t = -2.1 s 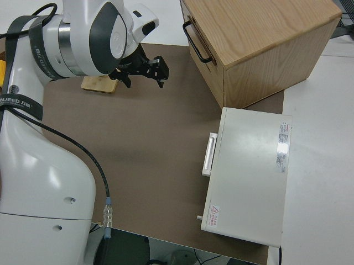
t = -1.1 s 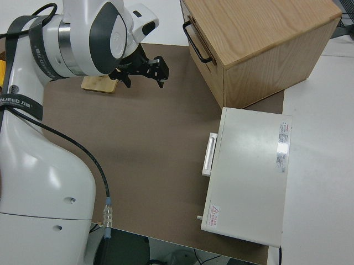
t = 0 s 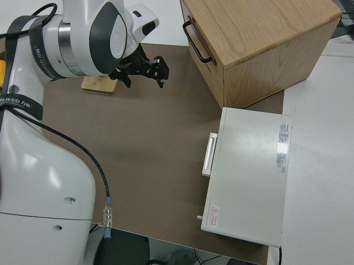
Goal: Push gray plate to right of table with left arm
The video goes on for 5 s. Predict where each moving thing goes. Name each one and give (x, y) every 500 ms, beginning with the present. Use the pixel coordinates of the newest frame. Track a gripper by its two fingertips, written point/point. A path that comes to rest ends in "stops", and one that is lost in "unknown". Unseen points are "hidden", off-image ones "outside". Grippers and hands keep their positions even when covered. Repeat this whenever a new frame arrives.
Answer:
gray plate: hidden hidden hidden hidden hidden hidden hidden (32, 140) (48, 143) (69, 145) (93, 147)
left gripper: outside outside outside outside outside outside outside (13, 142)/(12, 145) (29, 145)/(28, 147) (50, 148)/(49, 150) (74, 150)/(73, 152)

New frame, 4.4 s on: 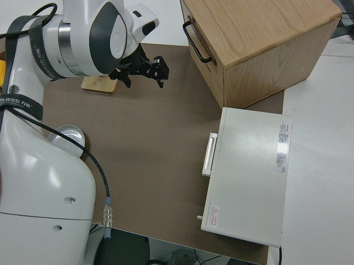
gray plate: (64, 145) (88, 146) (112, 147) (134, 149) stops
left gripper: (45, 148)/(44, 150) (69, 149)/(68, 151) (94, 151)/(93, 153) (116, 152)/(115, 154) (119, 150)/(113, 155) (121, 148)/(112, 155) (100, 138)/(85, 144) (77, 128)/(56, 131) outside outside outside

